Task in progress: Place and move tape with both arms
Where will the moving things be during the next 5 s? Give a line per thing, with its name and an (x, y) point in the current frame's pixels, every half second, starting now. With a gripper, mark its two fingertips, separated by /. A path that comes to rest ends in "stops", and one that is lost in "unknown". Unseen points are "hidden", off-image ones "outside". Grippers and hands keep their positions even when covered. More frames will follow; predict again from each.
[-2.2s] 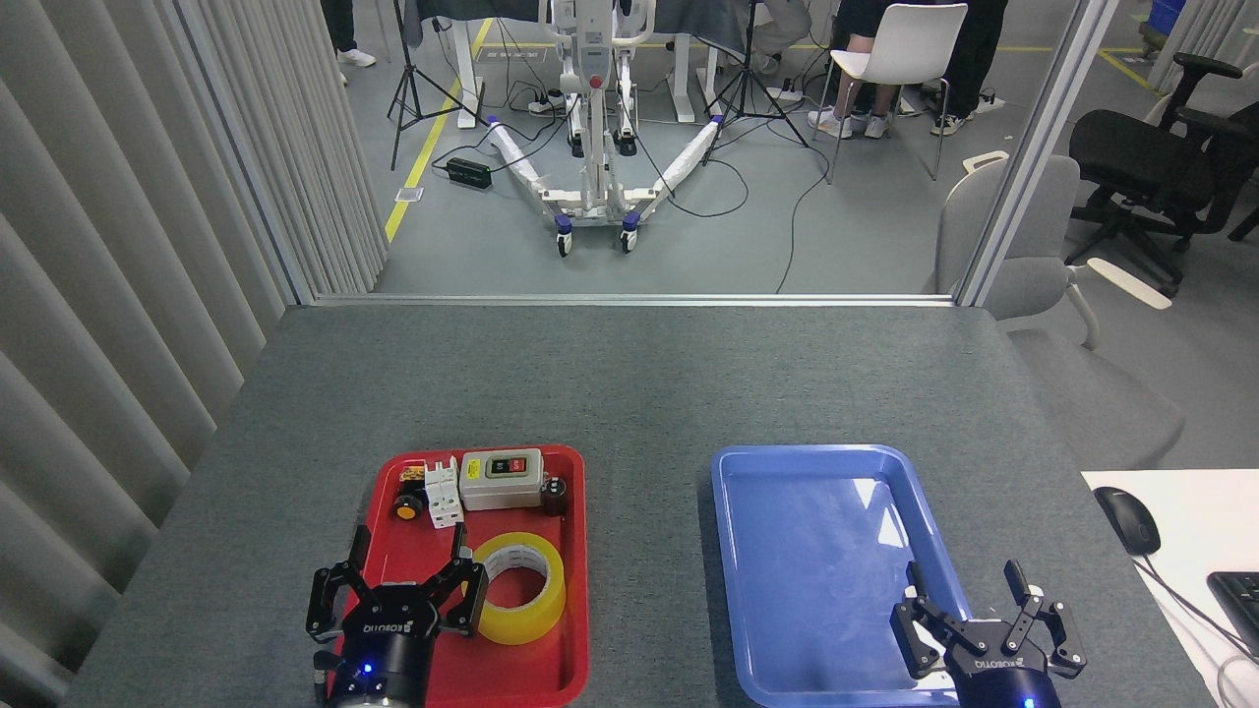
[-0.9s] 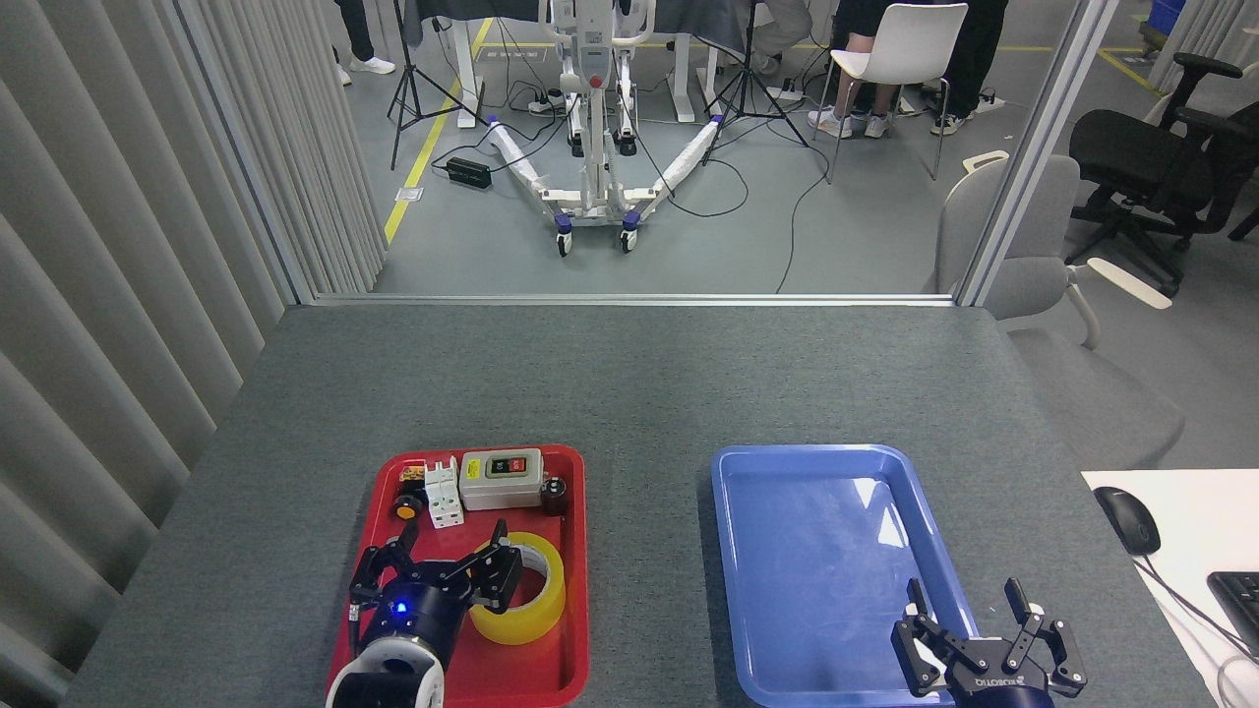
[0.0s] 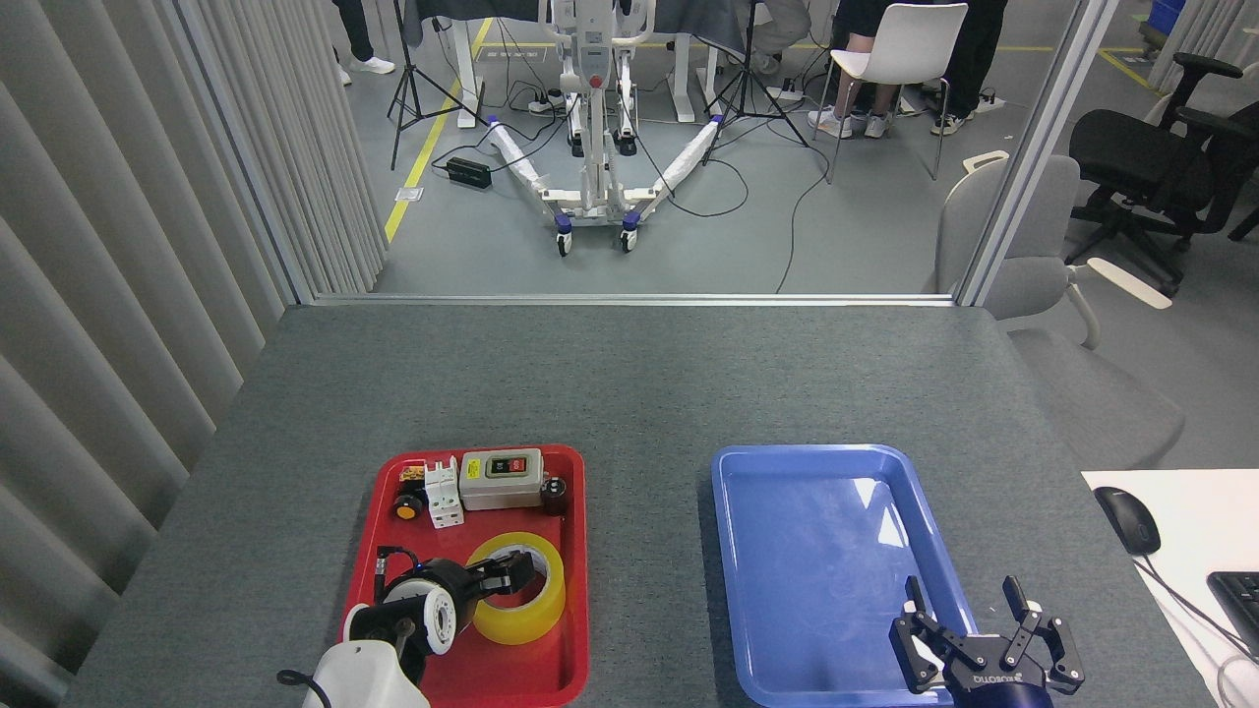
yellow tape roll: (515, 586) (515, 587) (532, 568) (574, 543) (609, 564) (616, 584) (606, 591) (599, 597) (595, 598) (587, 593) (573, 590)
robot's left gripper: (438, 574)/(510, 556) (438, 574)/(493, 566) (492, 575)/(492, 575) (559, 533)/(559, 533) (622, 576)/(622, 576) (627, 591)/(627, 591) (617, 595)/(617, 595) (613, 599)/(613, 599) (609, 601)/(609, 601) (588, 615)/(583, 586) (583, 608)/(577, 583)
robot's right gripper: (1004, 577)/(914, 578) (984, 563)/(895, 566) (982, 557)/(892, 561) (990, 555)/(899, 559) (971, 508)/(889, 533) (829, 505)/(779, 585) (708, 506)/(663, 592) (639, 501)/(596, 583) (616, 510)/(588, 559) (606, 517)/(587, 548) (604, 520)/(590, 544)

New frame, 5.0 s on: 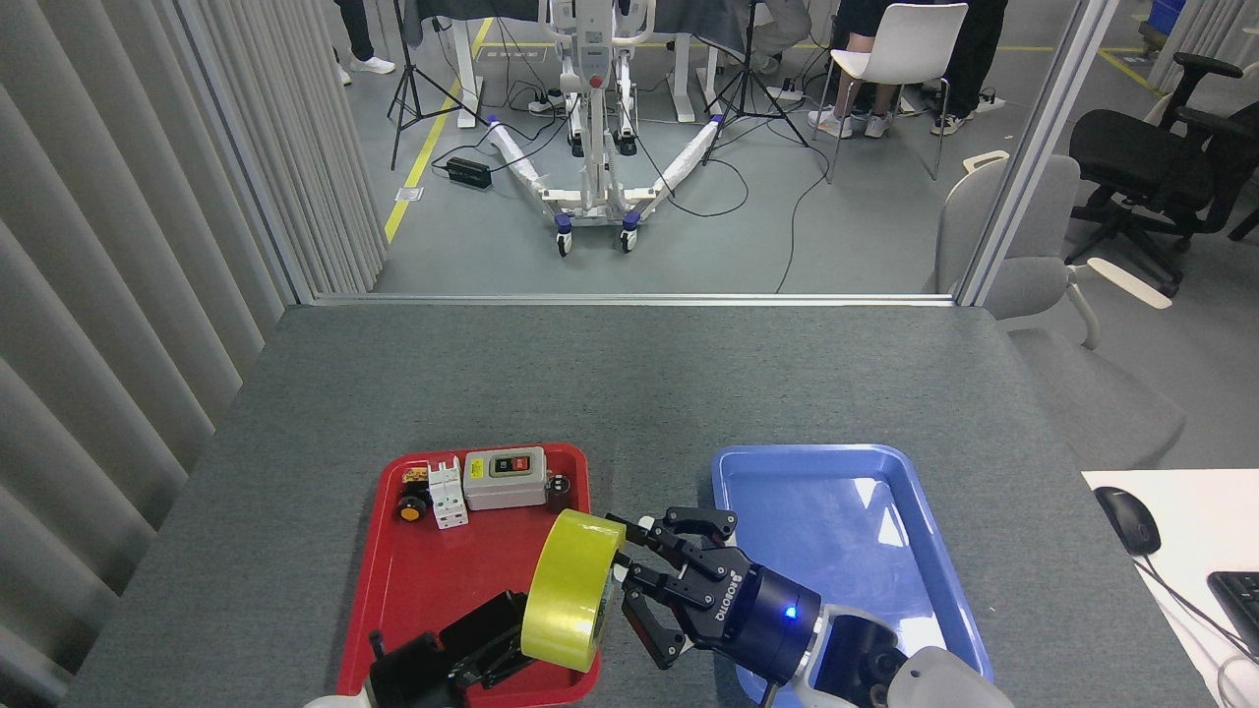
yellow tape roll: (572, 590) (576, 590) (645, 580) (820, 471) (889, 523) (868, 546) (845, 541) (829, 538) stops
robot's left gripper: (583, 608)/(577, 583) (569, 604)/(563, 578) (416, 517)/(468, 506) (376, 518)/(464, 531) (361, 528)/(452, 538) (369, 524)/(458, 531) (361, 521)/(451, 530) (349, 541)/(440, 550) (345, 553)/(435, 563) (352, 550)/(440, 556) (362, 543)/(448, 548)
robot's right gripper: (604, 520)/(589, 545) (613, 521)/(598, 546) (655, 526)/(643, 552) (887, 424)/(868, 430) (950, 532)/(931, 530) (913, 554)/(894, 551) (891, 552)/(868, 548) (883, 544)/(854, 539) (878, 531)/(845, 527) (1004, 464)/(925, 466) (1041, 544)/(954, 548)

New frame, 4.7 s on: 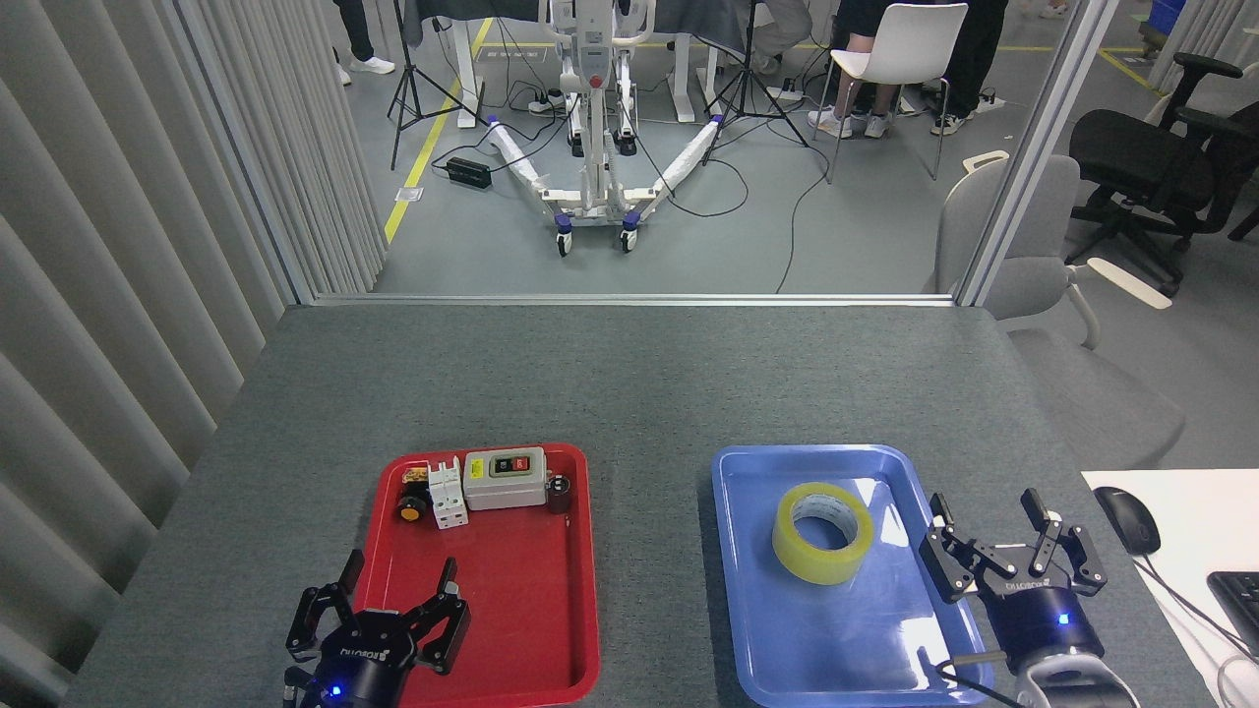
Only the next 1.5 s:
robot's right gripper: (1024, 494)/(939, 499) (1083, 573)/(991, 570) (1077, 577)/(990, 576) (1089, 578)/(1002, 580)

